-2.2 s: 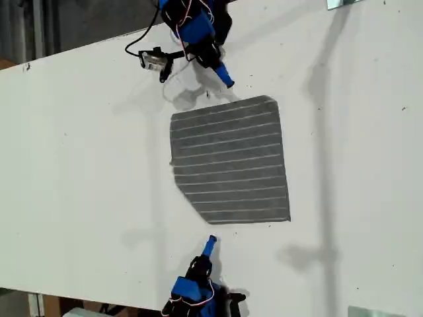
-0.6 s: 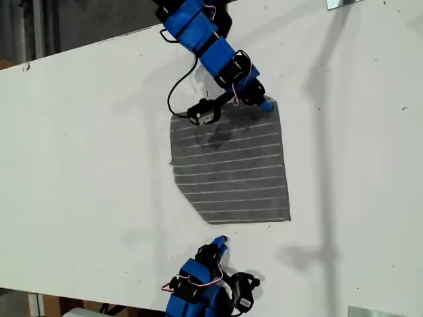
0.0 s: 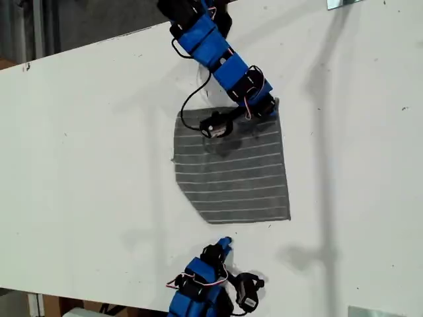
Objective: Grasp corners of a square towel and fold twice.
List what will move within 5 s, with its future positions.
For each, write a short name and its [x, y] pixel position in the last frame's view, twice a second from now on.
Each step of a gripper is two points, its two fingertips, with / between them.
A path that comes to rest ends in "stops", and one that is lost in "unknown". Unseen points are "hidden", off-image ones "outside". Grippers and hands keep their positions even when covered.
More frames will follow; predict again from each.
gray striped towel: [232, 160] [232, 160] [232, 160] [232, 160] [232, 160] [232, 160] [232, 160] [232, 161] [230, 162] [224, 162] [211, 163]
left gripper: [229, 238]/[230, 249] [251, 226]/[251, 236] [274, 213]/[272, 224] [285, 207]/[282, 219] [282, 212]/[279, 220] [287, 207]/[282, 220] [286, 206]/[283, 218] [281, 210]/[282, 215] [277, 215]/[279, 218] [256, 209]/[258, 213] [226, 212]/[228, 216]
right gripper: [274, 115]/[270, 106] [274, 114]/[271, 105] [274, 114]/[271, 105] [274, 114]/[272, 105] [274, 114]/[272, 105] [274, 114]/[272, 106] [274, 111]/[273, 107] [274, 110]/[273, 107] [271, 113]/[271, 109] [254, 117]/[254, 114] [227, 118]/[228, 115]

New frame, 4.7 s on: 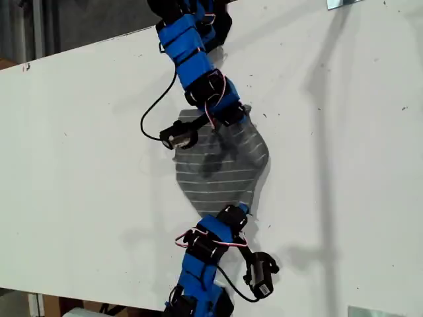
gray striped towel: [221, 161] [203, 164] [192, 166] [192, 159] [195, 158] stops
left gripper: [245, 205]/[247, 211] [211, 217]/[213, 220] [178, 226]/[180, 229] [174, 219]/[175, 227] [180, 204]/[180, 218] [186, 197]/[184, 213] [184, 197]/[182, 213] [187, 202]/[186, 210] [187, 203]/[187, 207] [187, 208]/[187, 212] [190, 209]/[190, 213]
right gripper: [245, 120]/[246, 116] [211, 117]/[212, 114] [177, 120]/[178, 116] [180, 115]/[181, 112] [190, 113]/[189, 108] [195, 112]/[194, 108] [196, 112]/[195, 108] [198, 112]/[196, 108] [199, 111]/[197, 107] [201, 111]/[199, 107] [208, 112]/[206, 107]

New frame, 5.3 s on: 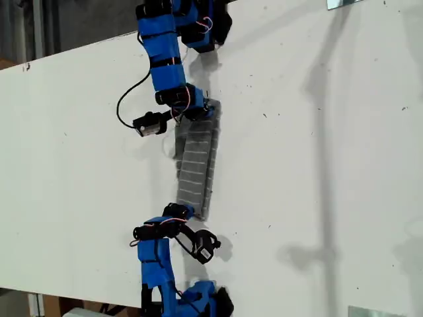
gray striped towel: [197, 157] [198, 157] [199, 157] [198, 156] [199, 156] [199, 160] [195, 157] [190, 143] [189, 131] [185, 139] [185, 151]
left gripper: [192, 209]/[192, 213] [194, 210]/[193, 214] [196, 208]/[194, 217] [199, 201]/[194, 220] [199, 200]/[194, 220] [196, 206]/[192, 224] [190, 217]/[189, 235] [186, 228]/[187, 245] stops
right gripper: [211, 112]/[210, 108] [216, 113]/[213, 107] [219, 118]/[211, 104] [212, 121]/[202, 99] [208, 114]/[199, 93] [209, 118]/[201, 99] [206, 116]/[200, 102] [199, 101]/[198, 94] [193, 87]/[192, 83] [181, 110]/[180, 105] [178, 141]/[177, 137]

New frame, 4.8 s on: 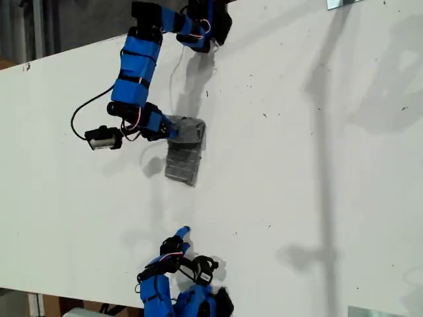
gray striped towel: [185, 149] [186, 154] [186, 160] [186, 163] stops
right gripper: [176, 135]/[176, 131] [180, 151]/[178, 146] [183, 167]/[180, 161] [181, 175]/[176, 166] [192, 168]/[184, 153] [184, 165]/[176, 154] [199, 167]/[192, 158] [212, 168]/[204, 160] [202, 169]/[195, 160] [209, 166]/[202, 156] [202, 138]/[196, 129]

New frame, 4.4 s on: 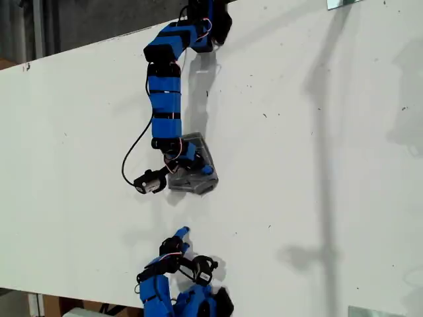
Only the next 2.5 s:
left gripper: [187, 228]/[188, 245] [187, 229]/[188, 245] [187, 229]/[188, 246] [184, 233]/[187, 248] [186, 235]/[191, 248] [197, 234]/[201, 246]
right gripper: [211, 171]/[203, 162] [203, 143]/[197, 135] [195, 116]/[192, 107] [192, 98]/[190, 89] [198, 98]/[199, 87] [199, 96]/[201, 85]

